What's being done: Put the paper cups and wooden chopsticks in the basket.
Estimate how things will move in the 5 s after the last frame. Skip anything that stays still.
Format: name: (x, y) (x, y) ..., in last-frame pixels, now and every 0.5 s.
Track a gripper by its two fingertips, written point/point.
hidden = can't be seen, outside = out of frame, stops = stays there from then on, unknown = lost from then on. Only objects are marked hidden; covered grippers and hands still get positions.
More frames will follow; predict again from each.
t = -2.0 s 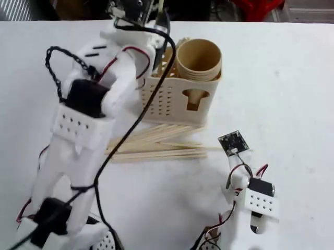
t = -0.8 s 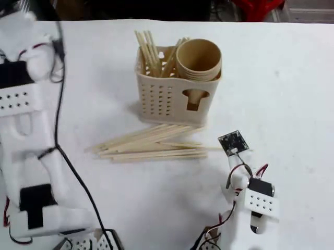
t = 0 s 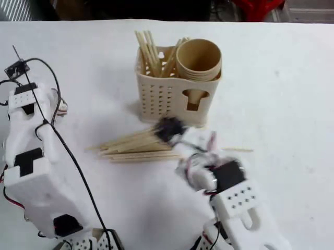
wooden chopstick: (206, 147) (206, 147) (206, 147) (206, 149) (207, 149) (207, 149) (207, 149) (207, 149) (206, 152) (206, 147) (196, 134)
wooden chopstick: (155, 147) (155, 147) (155, 147) (154, 150) (156, 159) stops
wooden chopstick: (146, 141) (146, 141) (146, 141) (151, 150) (156, 165) stops
wooden chopstick: (157, 154) (157, 154) (157, 154) (158, 159) (160, 171) stops
wooden chopstick: (159, 158) (159, 158) (159, 158) (160, 163) (162, 172) stops
wooden chopstick: (128, 137) (128, 137) (128, 137) (135, 144) (146, 158) stops
wooden chopstick: (149, 153) (149, 153) (149, 153) (153, 156) (158, 167) stops
right gripper: (186, 170)/(193, 160) (140, 155)/(148, 142) (139, 153)/(150, 132) (147, 153)/(160, 131) (158, 157)/(167, 142) (179, 154)/(186, 141) (212, 162)/(216, 149) (207, 162)/(210, 148) (207, 155)/(207, 150) (206, 149)/(207, 145) (194, 136)/(197, 132)

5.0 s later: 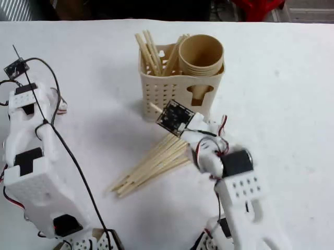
wooden chopstick: (196, 134) (169, 67) (153, 41) (151, 59) (153, 75) stops
wooden chopstick: (156, 159) (156, 159) (156, 159) (156, 159) (156, 159) (156, 159) (156, 159) (154, 160) (152, 162) (151, 160) (154, 142)
wooden chopstick: (160, 171) (160, 171) (160, 171) (160, 171) (160, 171) (160, 171) (160, 171) (160, 171) (162, 172) (163, 174) (165, 182)
wooden chopstick: (162, 172) (162, 172) (162, 172) (162, 172) (162, 172) (162, 172) (162, 172) (163, 173) (165, 175) (166, 178) (167, 186)
wooden chopstick: (146, 158) (146, 158) (146, 158) (146, 158) (146, 158) (146, 158) (146, 158) (146, 158) (146, 158) (148, 155) (155, 141)
right gripper: (194, 136)/(197, 132) (161, 57)/(166, 55) (147, 34)/(153, 32) (154, 78)/(163, 74) (160, 145)/(166, 134) (156, 176)/(156, 159) (153, 176)/(154, 157) (153, 174)/(154, 157) (153, 170)/(154, 158) (153, 165)/(154, 158) (155, 154)/(156, 149)

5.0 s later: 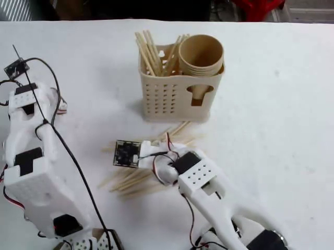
wooden chopstick: (154, 142) (145, 107) (137, 51) (149, 38) (153, 68) (154, 70) stops
wooden chopstick: (155, 141) (157, 129) stops
left gripper: (56, 108)/(64, 106) (56, 108)/(64, 106) (56, 108)/(64, 106) (56, 108)/(64, 106) (56, 108)/(64, 106) (58, 111)/(67, 110) (66, 114)/(76, 115) (81, 126)/(92, 131) (105, 145)/(114, 156) (126, 148)/(134, 160) (130, 145)/(137, 156)
right gripper: (155, 154)/(156, 149) (142, 110)/(145, 106) (126, 44)/(135, 41) (134, 10)/(151, 9) (148, 25)/(173, 22) (200, 110)/(217, 104) (239, 175)/(249, 172) (240, 190)/(247, 187) (240, 192)/(248, 190) stops

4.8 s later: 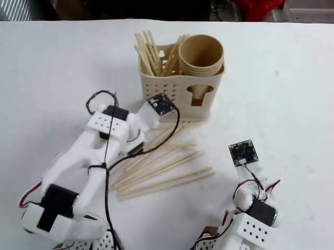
wooden chopstick: (151, 165) (151, 165) (151, 165) (152, 165) (153, 165) (153, 165) (153, 165) (152, 163) (150, 157) (150, 155) (149, 153)
wooden chopstick: (165, 182) (165, 182) (165, 182) (165, 182) (165, 182) (165, 182) (165, 182) (164, 180) (162, 172) (160, 165) (158, 161)
wooden chopstick: (167, 186) (167, 186) (167, 186) (167, 186) (167, 186) (167, 186) (167, 186) (166, 184) (162, 175) (160, 168) (159, 164)
wooden chopstick: (159, 171) (159, 171) (159, 171) (159, 171) (159, 171) (159, 171) (159, 171) (159, 170) (156, 166) (152, 163) (150, 160)
left gripper: (129, 144)/(137, 156) (130, 146)/(138, 156) (131, 146)/(138, 156) (132, 146)/(139, 158) (137, 152)/(144, 165) (146, 163)/(151, 176) (149, 177)/(151, 193) (140, 187)/(141, 207) (133, 170)/(134, 189) (138, 150)/(141, 164) (151, 136)/(156, 149)

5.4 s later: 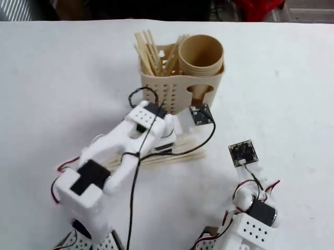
wooden chopstick: (150, 148) (151, 143) (159, 133) (165, 105) (165, 47) (162, 49) (158, 64) (157, 68) stops
wooden chopstick: (158, 161) (158, 161) (158, 161) (158, 161) (158, 161) (158, 161) (158, 161) (158, 161) (157, 160) (157, 153) (159, 138)
wooden chopstick: (150, 160) (150, 160) (150, 160) (150, 160) (150, 160) (150, 160) (150, 160) (150, 160) (151, 159) (153, 156) (154, 155)
left gripper: (161, 137)/(165, 153) (161, 139)/(163, 143) (161, 131)/(163, 135) (167, 101)/(169, 105) (171, 32)/(175, 34) (163, 15)/(173, 16) (155, 34)/(167, 37) (154, 125)/(159, 138) (151, 155)/(154, 166) (154, 151)/(156, 157) (157, 136)/(159, 140)

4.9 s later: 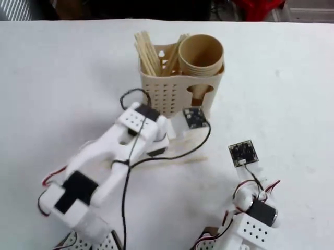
wooden chopstick: (159, 146) (161, 107) (162, 39) (161, 55) (164, 67) (168, 80) (170, 87) stops
wooden chopstick: (160, 166) (160, 166) (160, 166) (160, 166) (160, 166) (160, 166) (160, 166) (159, 164) (160, 148) (167, 94) (170, 43)
left gripper: (156, 144)/(158, 148) (162, 103)/(164, 107) (164, 20)/(171, 21) (154, 10)/(168, 8) (152, 67)/(162, 72) (150, 124)/(156, 135) (150, 159)/(154, 173) (153, 159)/(156, 170) (158, 147)/(159, 151) (165, 91)/(168, 95) (172, 36)/(176, 39)

